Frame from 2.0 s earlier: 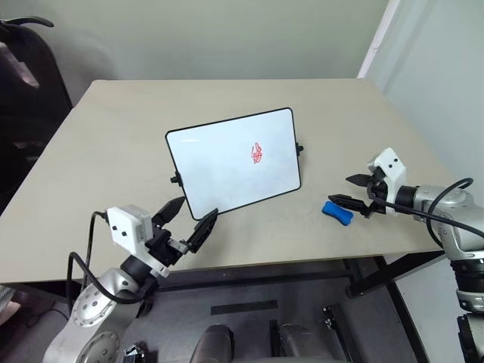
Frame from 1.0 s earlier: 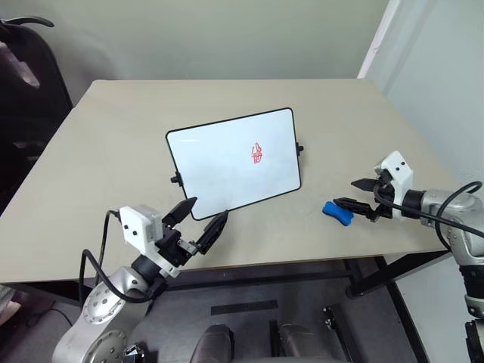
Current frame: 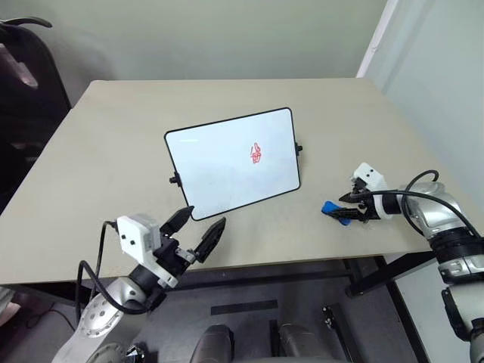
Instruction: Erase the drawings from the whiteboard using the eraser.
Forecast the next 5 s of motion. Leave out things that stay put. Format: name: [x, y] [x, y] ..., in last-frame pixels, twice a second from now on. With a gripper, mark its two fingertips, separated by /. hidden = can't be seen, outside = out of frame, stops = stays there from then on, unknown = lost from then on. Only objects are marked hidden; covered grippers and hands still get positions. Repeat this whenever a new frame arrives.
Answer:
blue bone-shaped eraser: [337, 213] [337, 213] [335, 202] [322, 147] [285, 142] [262, 151] [245, 154] [241, 158] [269, 146] [258, 151] [248, 155]
black-framed whiteboard: [234, 163] [234, 163] [233, 163] [228, 164] [231, 163] [226, 164] [221, 164] [225, 161] [221, 160] [217, 162] [214, 164]
right gripper: [339, 199]/[327, 213] [335, 203]/[329, 214] [332, 195]/[328, 200] [321, 141]/[316, 144] [283, 137]/[278, 140] [260, 147]/[255, 150] [244, 150]/[239, 154] [241, 155]/[236, 159] [269, 144]/[264, 147] [258, 149]/[253, 152] [248, 152]/[243, 155]

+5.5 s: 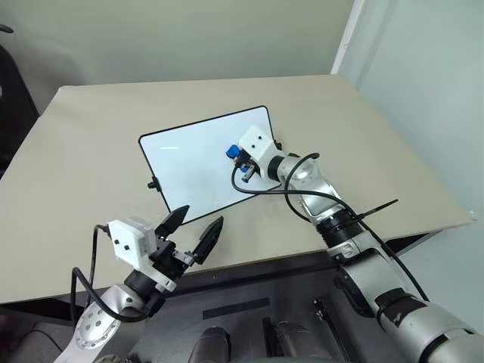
blue bone-shaped eraser: [239, 158] [239, 172] [237, 176] [231, 175] [223, 173] [248, 156] [237, 157] [223, 157] [231, 156] [238, 155] [254, 160]
black-framed whiteboard: [212, 165] [207, 166] [206, 166] [204, 166] [206, 166] [201, 166] [190, 167] stops
right gripper: [239, 155]/[234, 159] [239, 169]/[234, 172] [237, 173]/[232, 177] [231, 172]/[225, 175] [223, 169]/[218, 173] [247, 152]/[241, 156] [237, 154]/[231, 157] [222, 153]/[217, 157] [230, 152]/[225, 155] [237, 150]/[232, 154] [253, 155]/[248, 159]

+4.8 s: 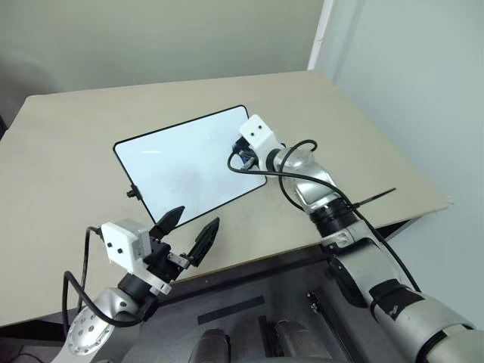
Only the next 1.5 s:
blue bone-shaped eraser: [243, 154] [283, 173] [318, 193] [315, 193]
right gripper: [242, 150]/[237, 154] [282, 168]/[277, 172] [318, 186]/[313, 190] [319, 182]/[304, 191]

